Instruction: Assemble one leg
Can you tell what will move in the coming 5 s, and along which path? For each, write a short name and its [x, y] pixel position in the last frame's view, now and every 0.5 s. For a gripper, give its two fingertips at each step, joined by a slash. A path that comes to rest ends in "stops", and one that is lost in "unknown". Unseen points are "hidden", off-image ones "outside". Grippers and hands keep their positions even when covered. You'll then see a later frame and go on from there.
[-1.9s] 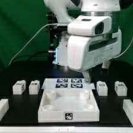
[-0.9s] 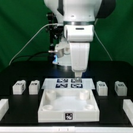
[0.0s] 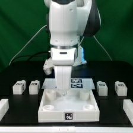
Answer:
white square tabletop: [69, 106] [69, 106] [68, 105] [72, 106] [91, 111] [101, 114] [99, 114] stops
gripper: [64, 95]/[64, 87] [64, 93]/[64, 90] [64, 92]/[64, 91] [65, 92]/[65, 91] [88, 99]/[88, 98] [92, 101]/[92, 101] [90, 104]/[89, 98] [90, 106]/[89, 97] [90, 106]/[89, 97] [98, 88]/[105, 81] [102, 83]/[118, 78]

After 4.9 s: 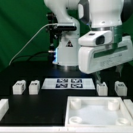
white table leg with tags: [121, 89] [121, 89] [121, 89] [121, 89] [121, 89] [122, 89] [122, 89] [120, 84] [116, 64] [112, 62] [108, 60]
gripper: [102, 83]/[116, 78] [115, 82]/outside [112, 80]/[131, 79] [113, 81]/[131, 80] [114, 85]/[132, 85] [117, 87]/[128, 87] [119, 87]/[126, 87] [117, 85]/[125, 84] [110, 64]/[119, 62] [104, 62]/[114, 60] [102, 62]/[113, 61]

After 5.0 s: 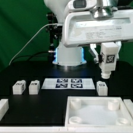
white table leg with tags: [108, 60] [113, 82] [113, 82] [122, 96] [122, 101] [122, 107] [123, 108] stops
gripper: [102, 62]/[113, 61] [104, 81]/[116, 80] [106, 85]/[118, 84] [114, 98]/[125, 96] [116, 105]/[127, 103] [114, 111]/[125, 109] [116, 111]/[127, 109] [109, 113]/[132, 108] [108, 114]/[132, 109] [107, 100]/[132, 95] [109, 104]/outside

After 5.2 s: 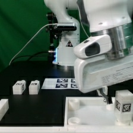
white square tabletop: [98, 114] [98, 114] [99, 114] [100, 114] [101, 114] [101, 114] stops
white table leg with tags: [124, 108] [125, 108] [125, 108] [126, 108] [127, 108] [128, 108] [129, 108] [128, 108] [127, 108] stops
gripper: [112, 103]/outside [117, 103]/outside [122, 101]/outside [121, 101]/outside [124, 100]/outside [124, 100]/[132, 101] [115, 100]/outside [118, 103]/outside [116, 109]/outside [119, 109]/outside [122, 108]/outside

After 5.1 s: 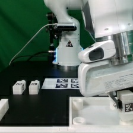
gripper: [122, 108]/outside [118, 107]/[131, 106] [120, 106]/[129, 107] [124, 105]/[129, 108] [119, 100]/outside [117, 104]/outside [124, 102]/outside [126, 101]/outside [124, 101]/outside [117, 102]/outside [120, 104]/outside

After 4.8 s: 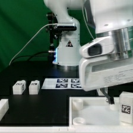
white table leg with tags: [128, 109] [128, 110] [129, 110] [125, 110] [125, 110] [127, 109] [128, 110] [128, 110] [127, 110] [127, 111] [129, 111]
gripper: [115, 103]/outside [115, 105]/outside [120, 103]/[130, 100] [120, 101]/[132, 100] [122, 100]/outside [132, 98]/outside [123, 98]/outside [116, 101]/outside [123, 101]/outside [124, 99]/outside [130, 99]/outside

